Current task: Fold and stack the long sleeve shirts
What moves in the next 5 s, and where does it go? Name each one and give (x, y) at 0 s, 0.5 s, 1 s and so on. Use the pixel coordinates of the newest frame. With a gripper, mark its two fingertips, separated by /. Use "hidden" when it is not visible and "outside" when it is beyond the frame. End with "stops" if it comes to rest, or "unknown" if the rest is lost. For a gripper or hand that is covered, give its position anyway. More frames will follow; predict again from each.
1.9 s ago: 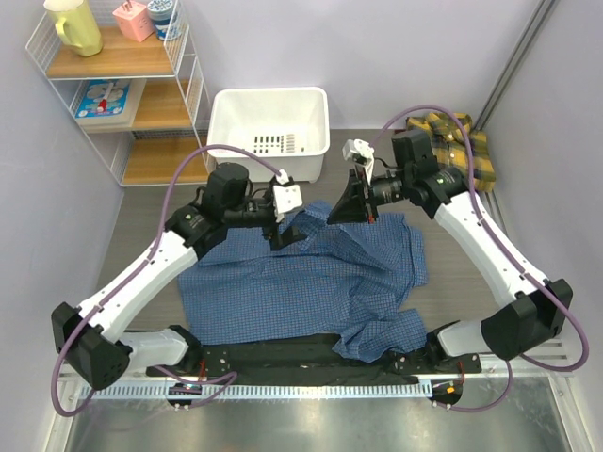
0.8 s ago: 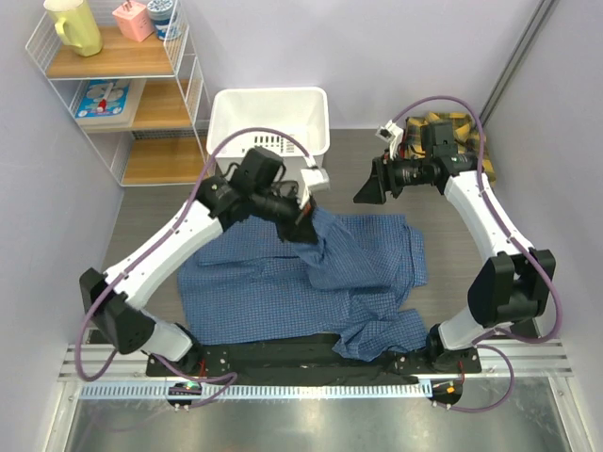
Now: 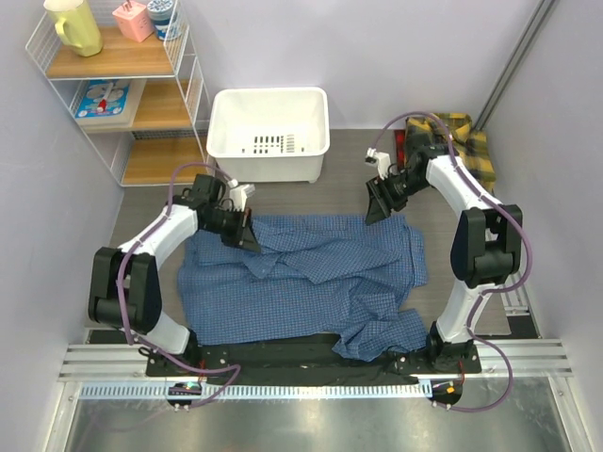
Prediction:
blue checked long sleeve shirt: (306, 281) (306, 281) (306, 280) (306, 280) (306, 280) (306, 281) (306, 281) (307, 279) (311, 261) stops
robot's left gripper: (260, 249)/(260, 249) (292, 243)/(292, 243) (314, 281)/(314, 281) (275, 237)/(275, 237) (253, 247)/(253, 247) (248, 243)/(249, 243) (222, 240)/(237, 239) (217, 243)/(228, 244) (219, 222)/(231, 223) (255, 251)/(262, 270) (242, 292)/(246, 311)
robot's right gripper: (366, 223)/(375, 217) (360, 218)/(368, 213) (337, 236)/(341, 232) (347, 231)/(355, 226) (365, 226)/(375, 220) (363, 238)/(372, 232) (370, 233)/(378, 228) (375, 231)/(382, 227) (371, 202)/(383, 195) (385, 250)/(392, 236) (388, 325)/(382, 308)

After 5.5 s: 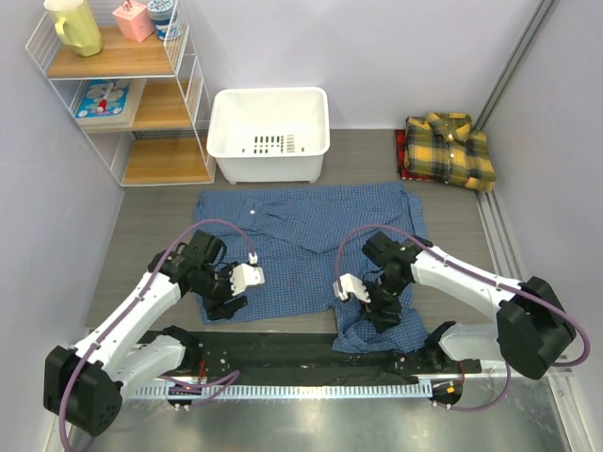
blue checked long sleeve shirt: (312, 259) (312, 259) (312, 259) (312, 259) (311, 259) (310, 258) (311, 252) (316, 243) (318, 235) (317, 231) (316, 229)
robot's left gripper: (229, 296)/(232, 317) (222, 303)/(222, 321) (223, 308)/(218, 324) (231, 308)/(228, 327) (235, 318)/(234, 330) (238, 326)/(238, 326) (238, 302)/(238, 303) (228, 255)/(228, 255) (232, 224)/(232, 224) (230, 214)/(230, 214) (230, 216)/(230, 216)
robot's right gripper: (377, 332)/(372, 315) (376, 322)/(375, 321) (373, 315)/(373, 314) (373, 309)/(373, 309) (376, 303)/(376, 303) (378, 297)/(378, 297) (381, 275)/(381, 274) (377, 218)/(377, 218) (372, 194)/(372, 194) (366, 181)/(366, 181) (362, 184)/(362, 184)

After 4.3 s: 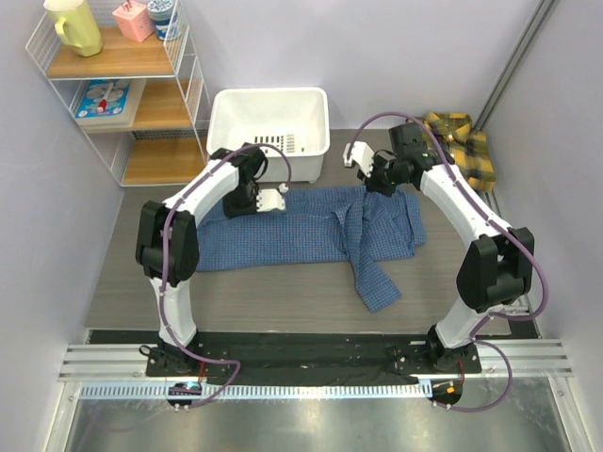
blue checked long sleeve shirt: (318, 232) (316, 229) (315, 228) (314, 228) (313, 229) (311, 239) (309, 247) stops
robot's left gripper: (231, 218)/(231, 218) (230, 216)/(230, 216) (229, 216)/(229, 216) (201, 200)/(210, 211) (211, 236)/(221, 242) (206, 266)/(214, 272) (217, 219)/(233, 237) (217, 206)/(241, 231) (224, 231)/(245, 252) (223, 232)/(244, 254) (228, 223)/(248, 242)
robot's right gripper: (368, 188)/(368, 188) (363, 183)/(363, 183) (361, 179)/(361, 179) (374, 189)/(384, 174) (384, 230)/(391, 223) (388, 258)/(394, 253) (376, 240)/(387, 222) (376, 311)/(358, 278) (386, 316)/(353, 307) (367, 309)/(367, 309) (322, 258)/(322, 258)

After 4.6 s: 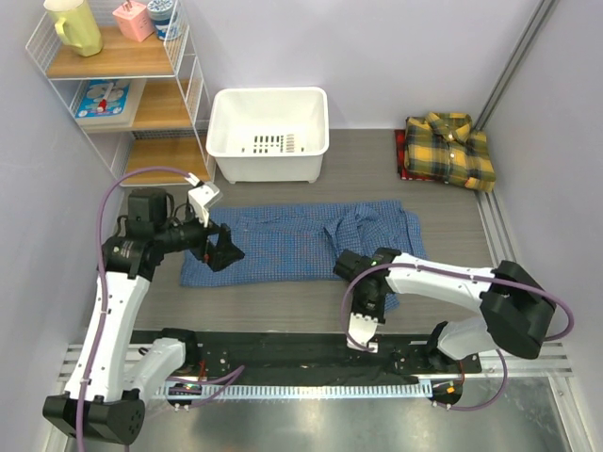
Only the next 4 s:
blue checked long sleeve shirt: (308, 247) (308, 244) (308, 241) (308, 238) (309, 237) stops
robot's left gripper: (223, 231)/(244, 253) (227, 215)/(249, 233) (262, 172)/(283, 189) (307, 178)/(312, 180) (306, 152)/(306, 153) (308, 146)/(308, 147) (314, 148)/(314, 148) (307, 143)/(307, 144) (295, 150)/(295, 150)
robot's right gripper: (363, 307)/(362, 307) (323, 240)/(323, 240) (313, 166)/(313, 166) (319, 156)/(319, 156) (362, 146)/(388, 129) (369, 192)/(384, 171) (360, 203)/(370, 184) (369, 188)/(369, 187) (373, 191)/(374, 190)

